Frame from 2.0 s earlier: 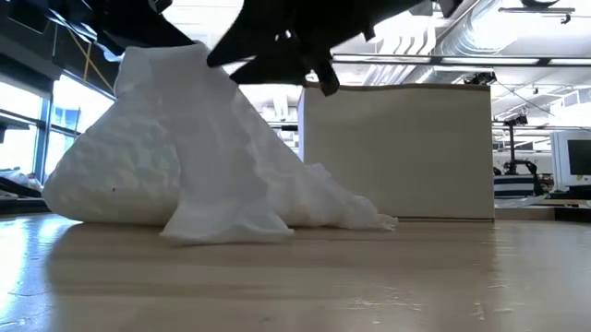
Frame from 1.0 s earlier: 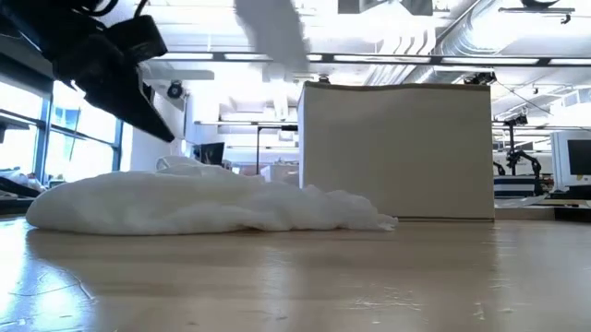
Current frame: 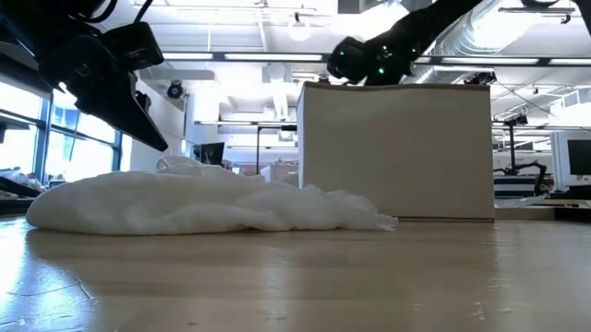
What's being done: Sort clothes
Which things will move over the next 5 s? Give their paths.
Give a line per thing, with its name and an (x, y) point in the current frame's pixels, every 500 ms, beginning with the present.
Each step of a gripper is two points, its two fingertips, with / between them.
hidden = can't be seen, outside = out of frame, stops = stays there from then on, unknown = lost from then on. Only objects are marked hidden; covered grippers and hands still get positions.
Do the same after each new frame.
large fluffy white cloth: (199, 202) (199, 202) (199, 202) (199, 203) (191, 205) (209, 184) (283, 127) (358, 69) (399, 40) (390, 51) (382, 63)
robot's left gripper: (163, 145)/(157, 141) (160, 147)/(154, 144) (147, 109)/(143, 106) (144, 68)/(143, 61) (137, 88)/(135, 80) (126, 77)/(121, 67) (127, 73)/(123, 64) (132, 68)/(128, 59) stops
robot's right gripper: (337, 181)/(337, 181) (328, 107)/(337, 110) (206, 7)/(216, 18) (170, 158)/(191, 159) (174, 250)/(189, 248) (179, 121)/(183, 122) outside outside outside outside outside

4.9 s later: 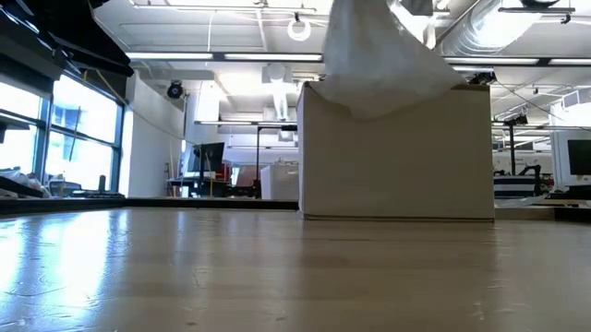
large fluffy white cloth: (382, 61) (381, 70) (377, 109) hidden (374, 118) hidden hidden hidden hidden hidden hidden
robot's left gripper: (133, 71)/(129, 62) (133, 72)/(129, 64) (134, 76)/(131, 69) (139, 70)/(135, 62) (137, 71)/(133, 61) (137, 71)/(133, 61) (137, 71)/(133, 61) (137, 71)/(133, 62) (136, 72)/(133, 63) (140, 66)/(140, 59) (128, 2)/outside
robot's right gripper: (364, 2)/(367, 3) outside (348, 132)/(350, 132) (338, 180)/(341, 181) (347, 83)/(356, 93) (348, 120)/(358, 123) (367, 183)/(378, 185) (368, 106)/(379, 110) (354, 173)/(366, 178) (358, 94)/(367, 101) outside

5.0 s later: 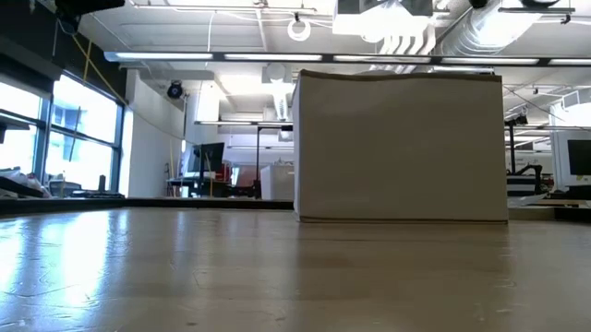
robot's left gripper: (128, 2)/outside (140, 22)/(139, 13) (158, 46)/(158, 46) (168, 77)/(168, 77) (166, 107)/(166, 107) (167, 91)/(167, 91) (159, 92)/(159, 92) (160, 97)/(160, 97) (157, 75)/(156, 75) (159, 80)/(159, 80) (160, 86)/(160, 86)
robot's right gripper: outside outside/(480, 24) (498, 28)/(483, 46) (499, 60)/(485, 69) (489, 78)/(477, 85) (475, 84)/(466, 90) (467, 97)/(460, 103) stops

